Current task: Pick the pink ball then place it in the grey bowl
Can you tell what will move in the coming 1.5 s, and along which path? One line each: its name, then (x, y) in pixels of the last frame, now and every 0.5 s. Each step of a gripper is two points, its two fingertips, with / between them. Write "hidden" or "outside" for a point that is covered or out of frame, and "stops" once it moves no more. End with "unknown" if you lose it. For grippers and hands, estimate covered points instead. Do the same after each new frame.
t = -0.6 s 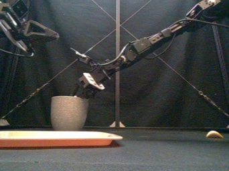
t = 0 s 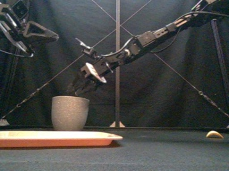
left gripper: (58, 36)/(58, 39) (58, 39)/(57, 41) (56, 42)/(56, 44) (56, 43)/(55, 45)
right gripper: (67, 92)/(76, 95) (106, 59)/(111, 66) (154, 39)/(152, 50) (180, 46)/(174, 59)

